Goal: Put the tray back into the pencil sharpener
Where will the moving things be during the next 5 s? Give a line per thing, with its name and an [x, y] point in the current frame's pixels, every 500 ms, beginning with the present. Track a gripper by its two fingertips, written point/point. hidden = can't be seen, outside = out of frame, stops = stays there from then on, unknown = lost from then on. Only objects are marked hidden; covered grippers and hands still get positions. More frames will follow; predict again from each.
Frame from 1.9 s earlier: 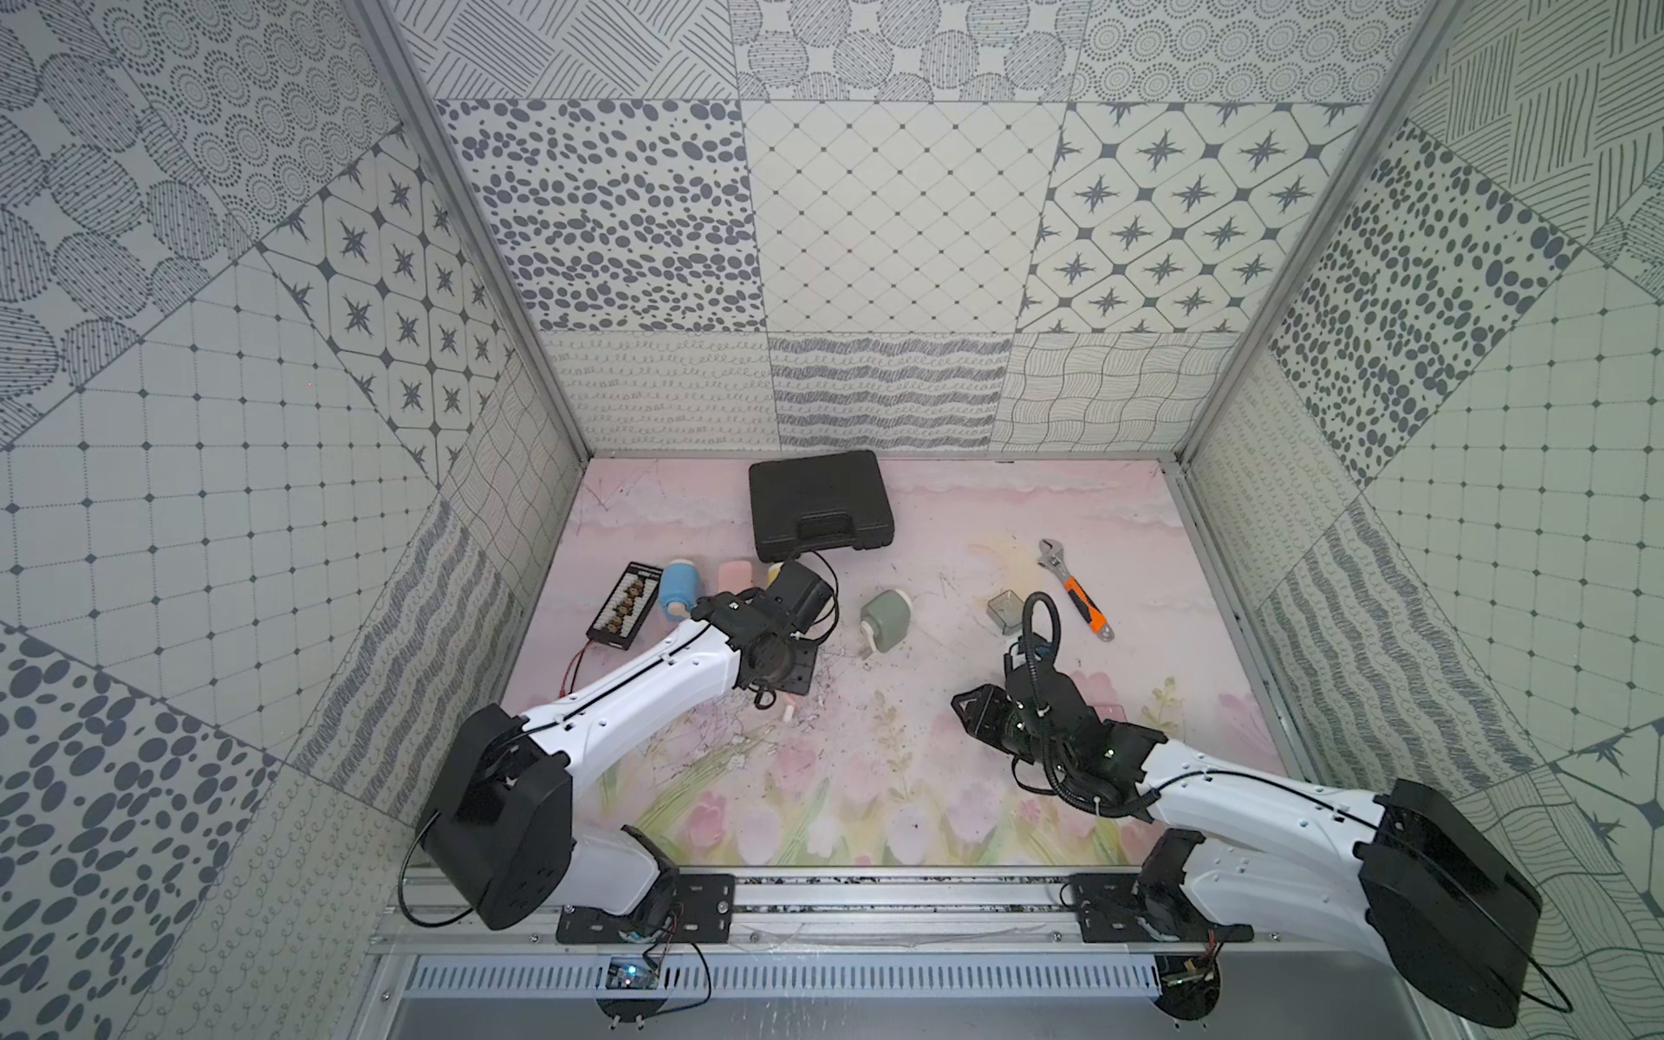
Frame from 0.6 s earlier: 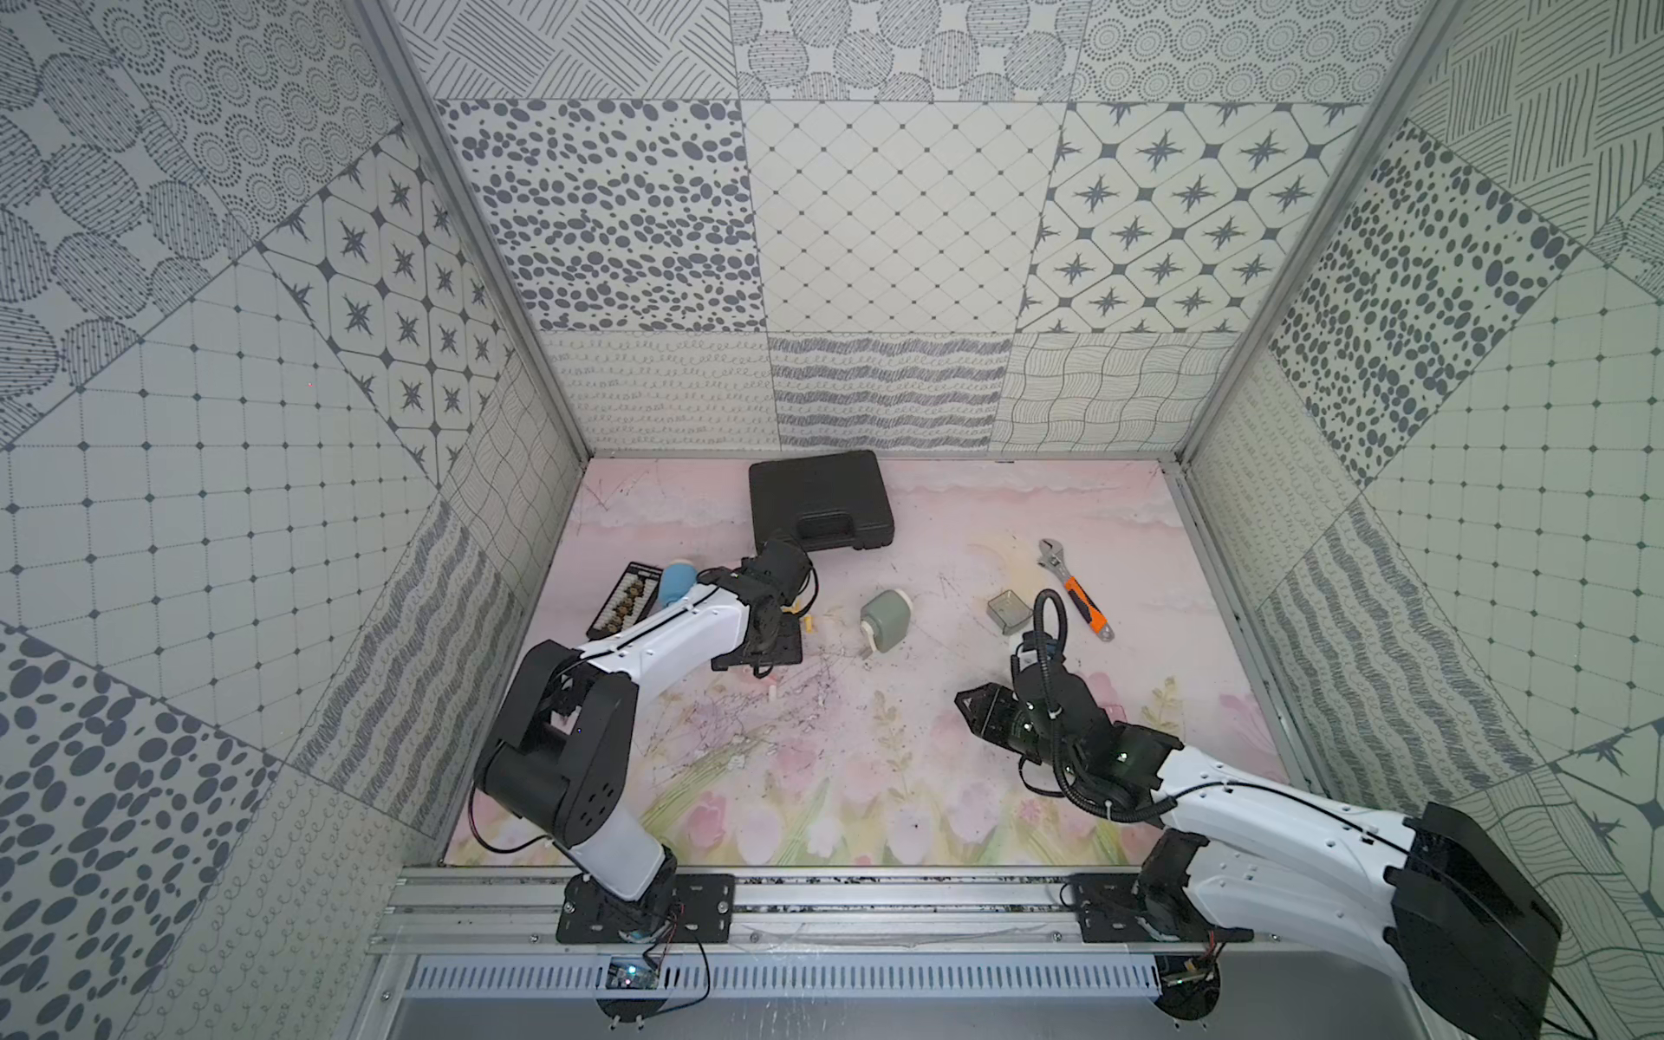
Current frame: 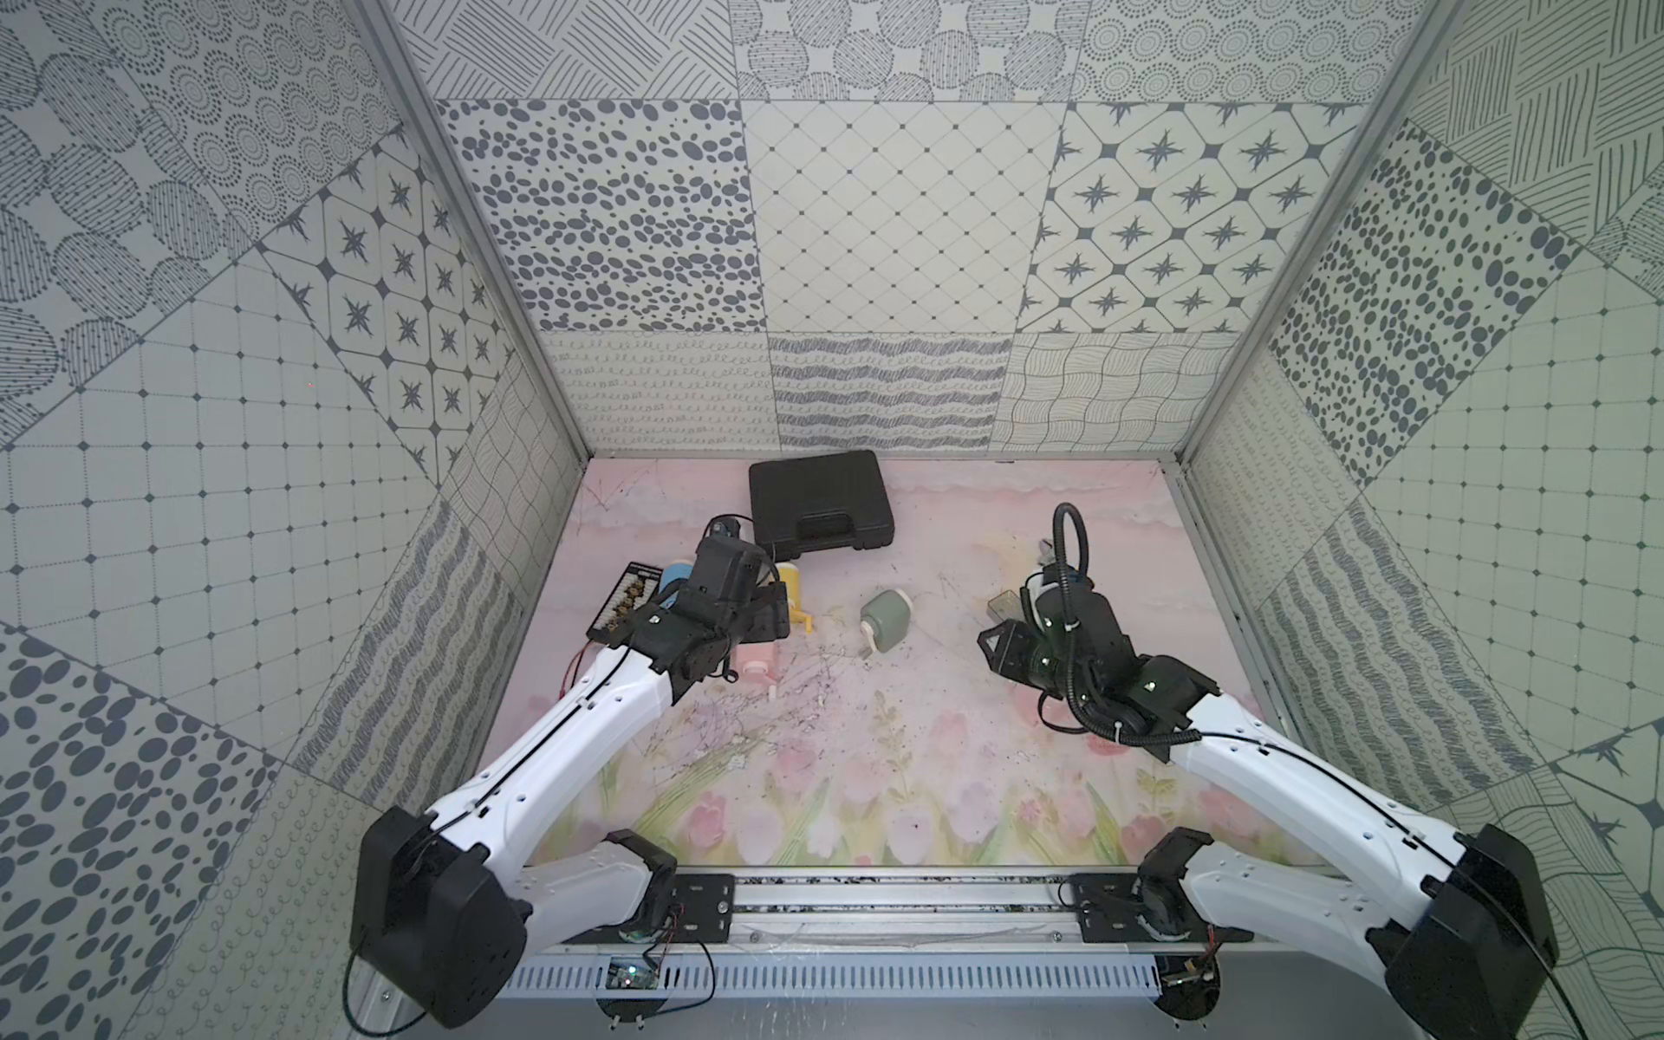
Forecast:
clear grey tray: [1006, 611] [1006, 611] [1005, 609] [1001, 605] [993, 590] [950, 707] [957, 736] stops
robot's left gripper: [720, 604]/[778, 600] [764, 564]/[817, 578] [779, 555]/[831, 574] [782, 558]/[833, 578] [779, 552]/[830, 574] [776, 548]/[828, 570] [776, 548]/[827, 570] [778, 552]/[829, 574] [794, 557]/[842, 580] [856, 593]/[900, 624] [866, 609]/[906, 641]
robot's right gripper: [980, 638]/[995, 644] [1017, 609]/[1040, 618] [1016, 612]/[1033, 625] [1017, 612]/[1018, 613] [1010, 596]/[1010, 596] [972, 704]/[972, 704] [977, 727]/[977, 727] [964, 726]/[974, 724] [975, 709]/[995, 709] [995, 708]/[1015, 711] [997, 709]/[1017, 712]

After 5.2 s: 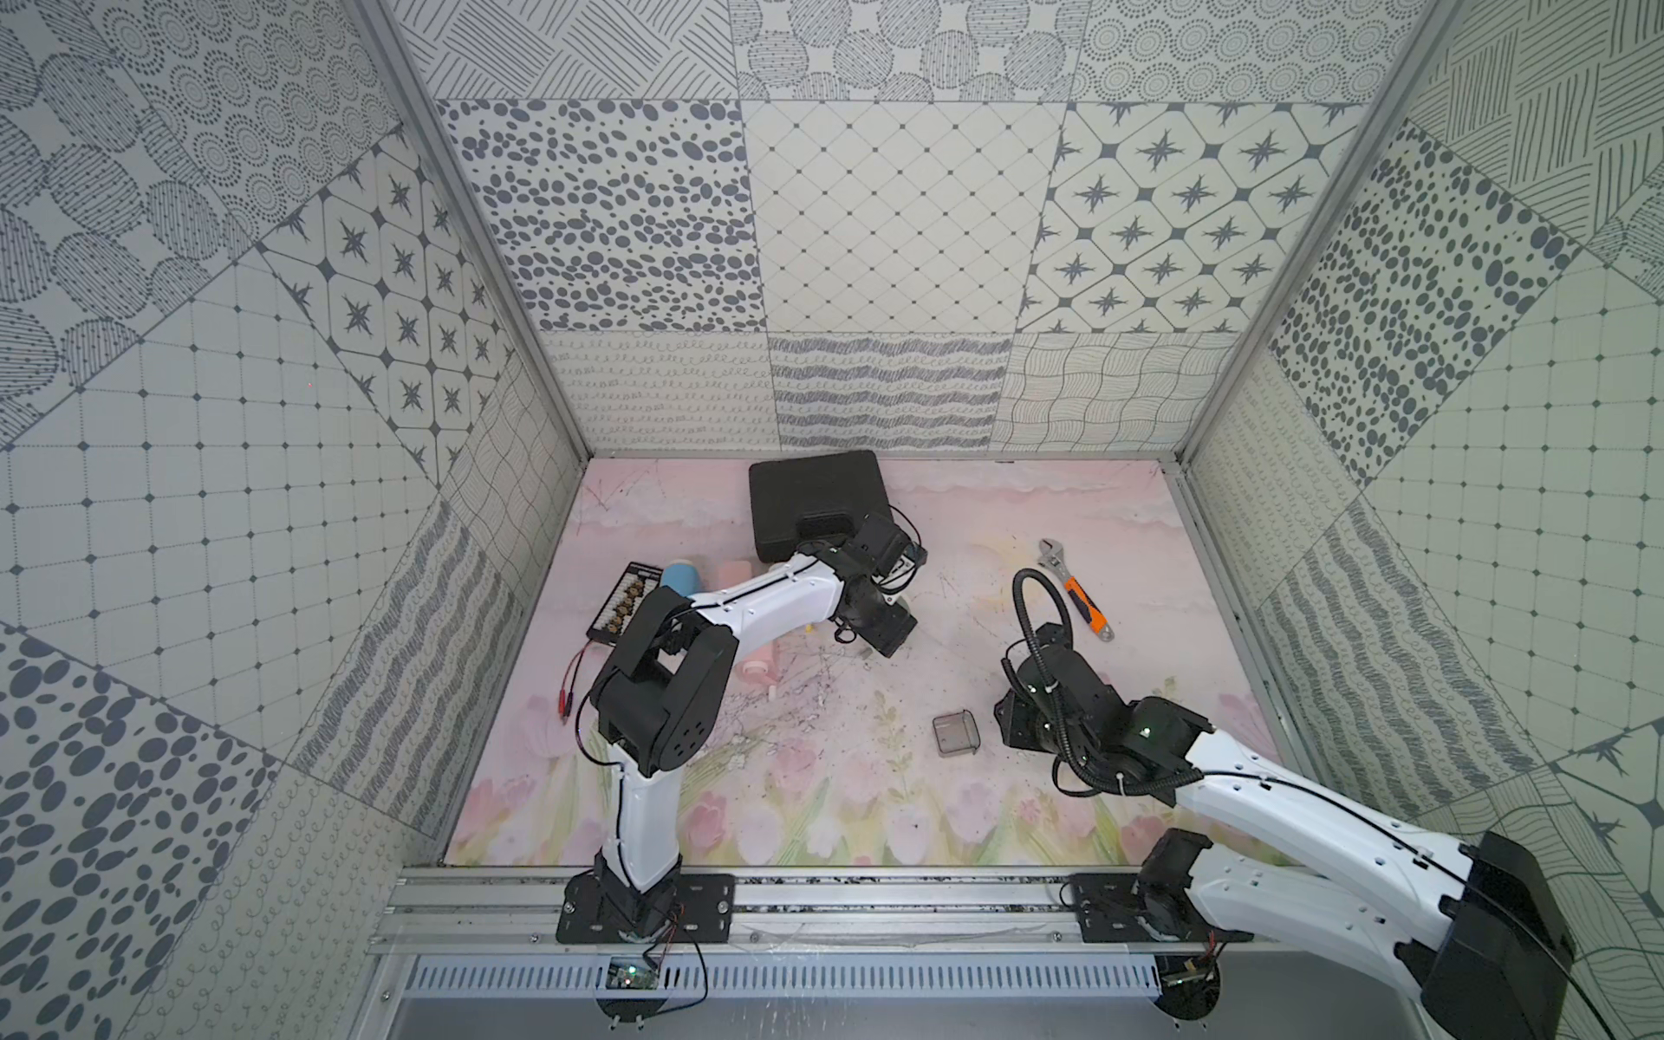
robot's left gripper: [868, 613]/[904, 642] [869, 617]/[893, 642] [868, 651]/[883, 687] [864, 692]/[870, 732] [869, 696]/[873, 737] [874, 703]/[878, 742] [875, 706]/[881, 745] [878, 701]/[884, 745] [881, 704]/[886, 744] [892, 708]/[896, 748] [897, 710]/[901, 751]
robot's right gripper: [996, 709]/[1016, 712] [998, 711]/[1018, 715] [994, 710]/[1013, 714] [981, 713]/[1000, 717] [966, 711]/[984, 716] [967, 708]/[985, 713] [971, 716]/[990, 722] [969, 727]/[988, 733] [964, 731]/[981, 736] [963, 725]/[975, 729] [942, 725]/[952, 729]

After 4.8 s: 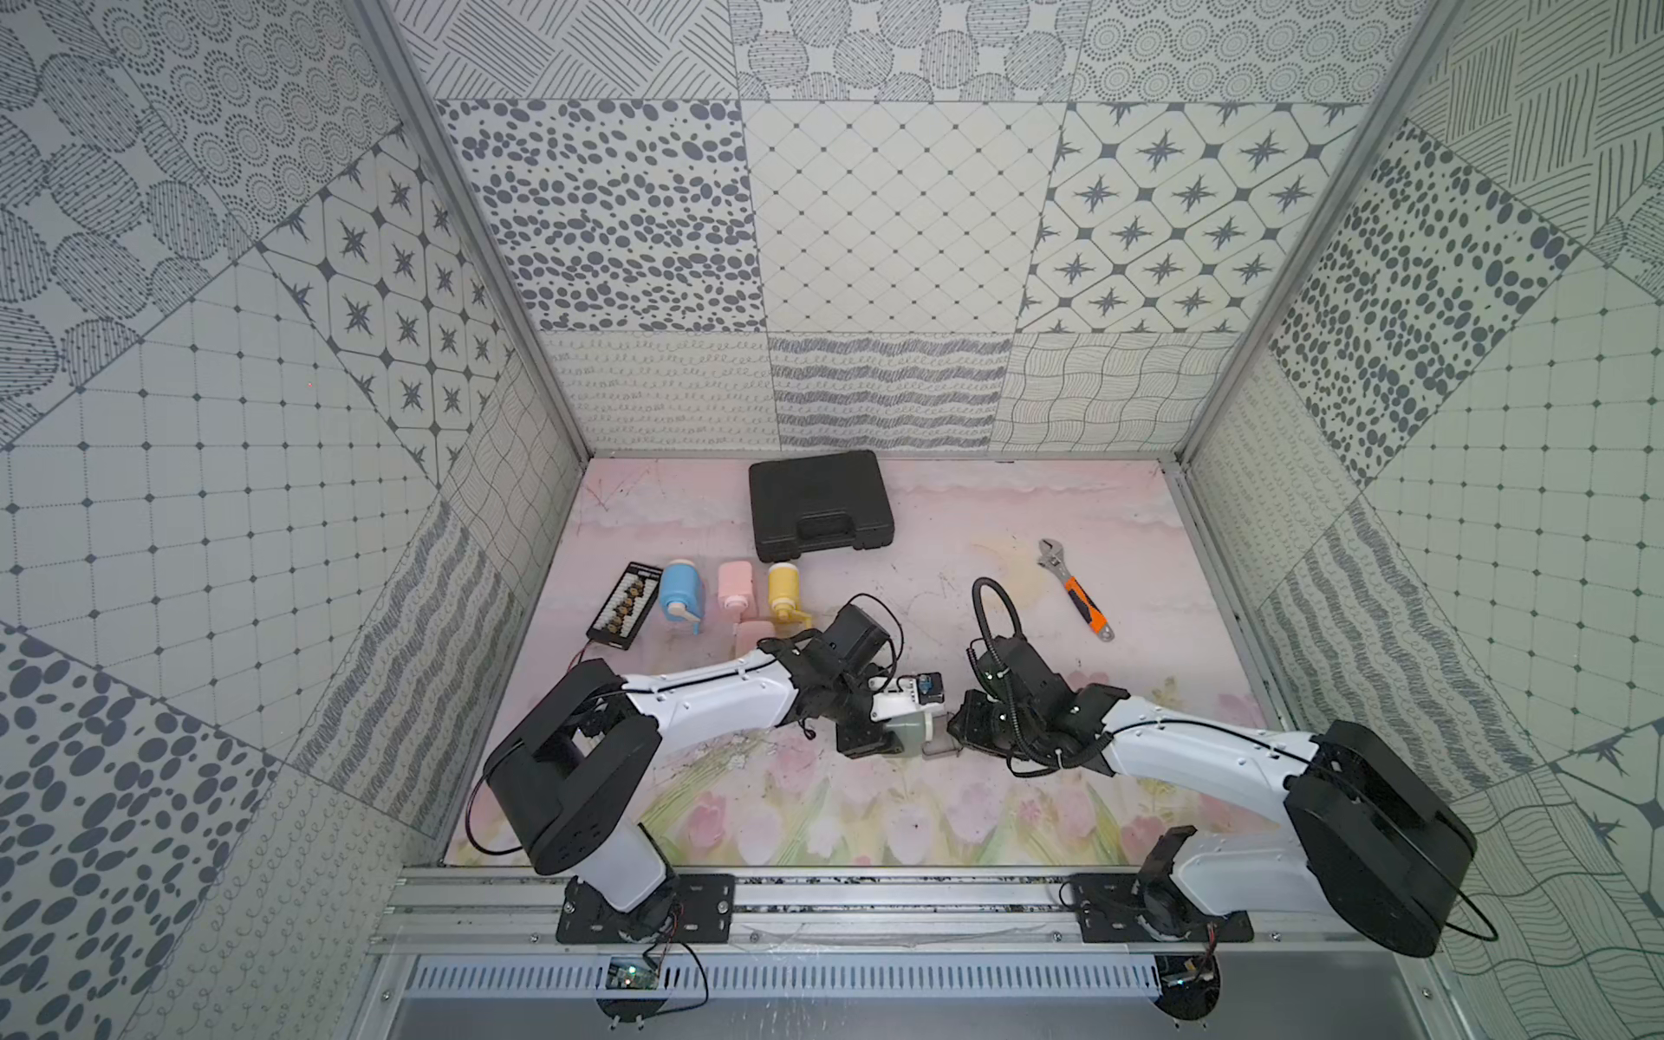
robot's left gripper: [896, 709]/[900, 750] [897, 710]/[901, 751] [897, 709]/[901, 751] [897, 710]/[901, 750] [898, 710]/[901, 750] [898, 710]/[901, 750] [897, 707]/[901, 747] [891, 661]/[905, 702] [831, 657]/[867, 675] [790, 678]/[829, 683] [788, 670]/[826, 672]
robot's right gripper: [948, 728]/[958, 732] [942, 723]/[950, 727] [945, 727]/[952, 731] [935, 728]/[944, 732] [952, 733]/[960, 737] [926, 735]/[933, 739] [944, 725]/[953, 731] [970, 703]/[979, 708] stops

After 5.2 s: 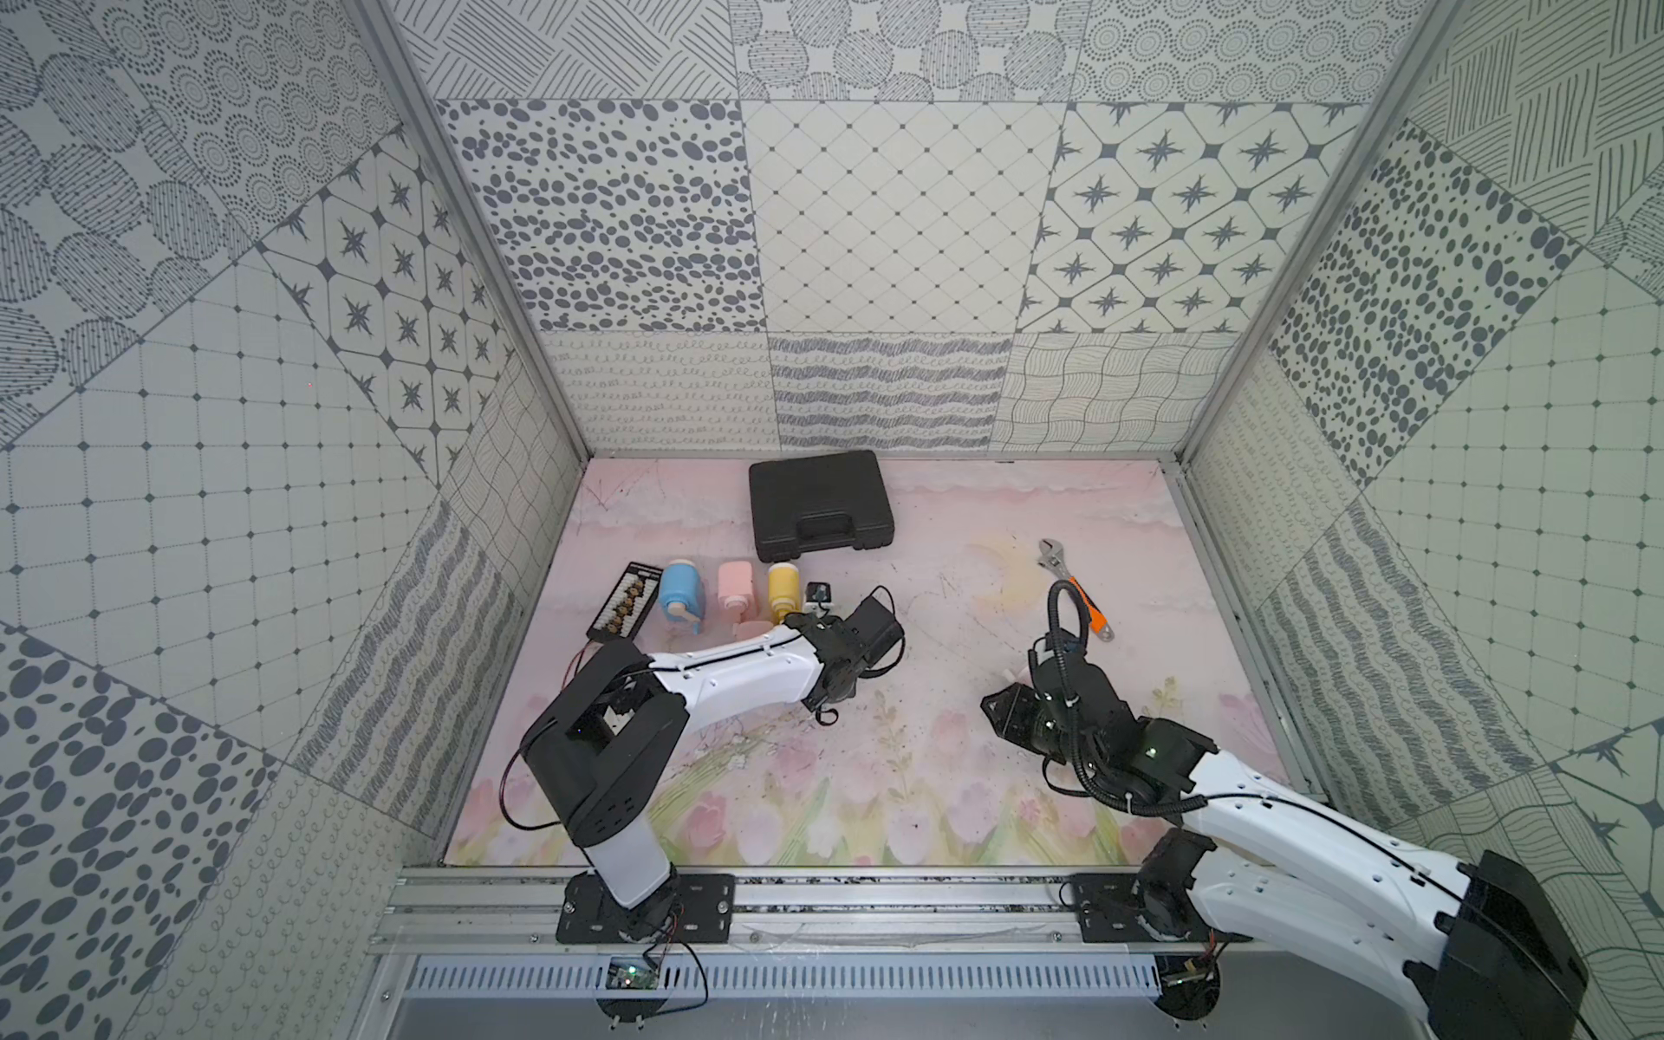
robot's left gripper: [788, 669]/[825, 670] [787, 664]/[825, 663] [785, 663]/[838, 660] [782, 643]/[840, 639] [793, 579]/[848, 587] [864, 559]/[911, 586] [918, 564]/[950, 605] [947, 572]/[967, 622] [975, 595]/[982, 649] [1008, 609]/[1003, 664] [1057, 639]/[1038, 700]
robot's right gripper: [983, 703]/[993, 707] [982, 703]/[992, 707] [979, 696]/[990, 701] [978, 696]/[990, 700] [1061, 671]/[1076, 680] [1128, 716]/[1146, 736] [1131, 753]/[1145, 776] [1118, 736]/[1129, 758] [1114, 749]/[1120, 761] [1130, 771]/[1130, 771] [1128, 766]/[1128, 767]

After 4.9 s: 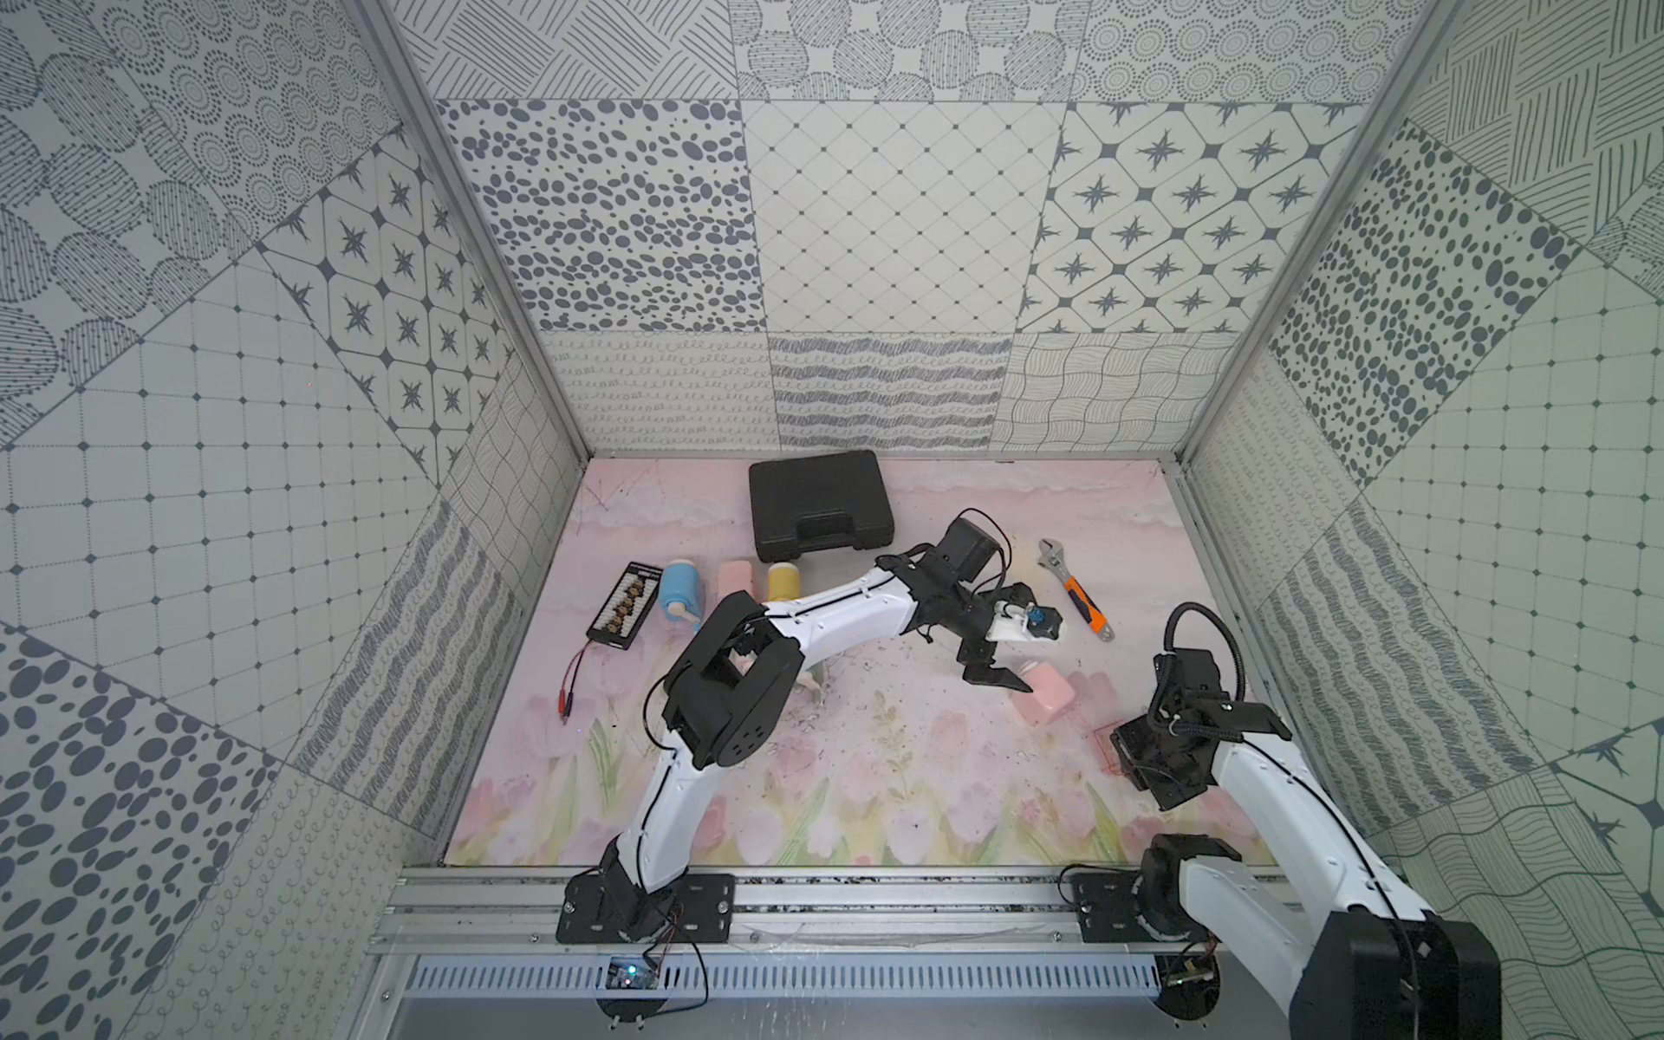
pink pencil sharpener: [1040, 689] [1045, 689] [1043, 692] [1011, 694] [959, 710] [910, 726] stops
clear pink tray: [1115, 746] [1118, 738] [1115, 738] [1095, 707] [1046, 722] [1000, 736] [986, 735] [959, 728] [949, 728] stops
robot's left gripper: [1049, 630]/[1033, 690] [1073, 653]/[1049, 709] [1061, 683]/[1044, 717] [1024, 685]/[1009, 718] [933, 696]/[930, 734] [912, 708]/[915, 746] stops
robot's right gripper: [1128, 771]/[1128, 772] [1129, 758]/[1130, 759] [1125, 758]/[1127, 760] [1108, 732]/[1109, 732] [1048, 733]/[1049, 733] [1016, 740]/[1026, 742] [999, 728]/[1009, 729] [972, 727]/[977, 728] [959, 723]/[965, 723] [950, 717]/[957, 718] [946, 711]/[955, 714]

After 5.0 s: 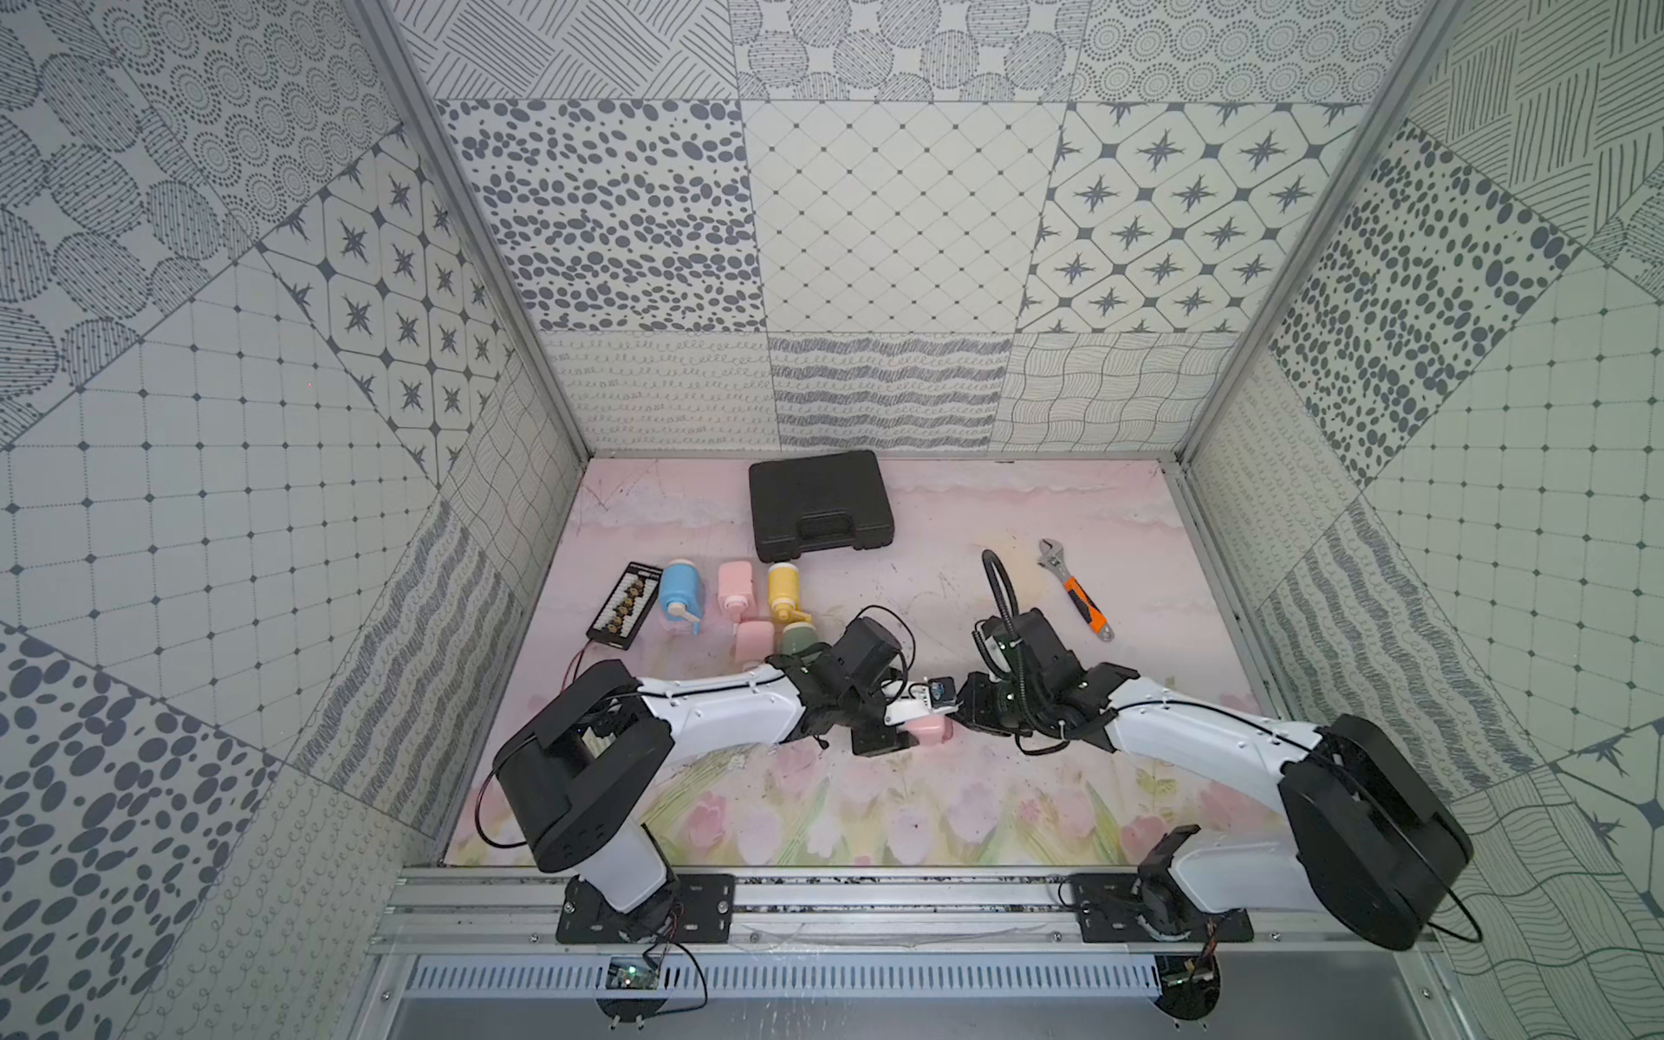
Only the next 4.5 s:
pink pencil sharpener: [918, 725] [920, 723] hidden hidden hidden hidden hidden hidden [853, 655] [853, 655]
clear pink tray: [936, 725] [936, 723] hidden hidden hidden hidden hidden hidden [850, 637] [850, 637]
robot's left gripper: [911, 703]/[916, 742] [913, 702]/[918, 740] [913, 697]/[921, 735] [926, 669]/[951, 700] [873, 657]/[909, 669] [841, 661]/[876, 661] [839, 663]/[876, 660] [839, 655]/[896, 653] [742, 600]/[811, 592] [614, 628]/[681, 613]
robot's right gripper: [946, 711]/[955, 714] [954, 723]/[960, 726] [948, 718]/[954, 720] [1012, 693]/[1019, 696] [1014, 703]/[1021, 707] [1013, 707]/[1020, 711] [1013, 707]/[1019, 711] [1012, 704]/[1022, 710] [1090, 638]/[1108, 649] [1108, 623]/[1161, 637]

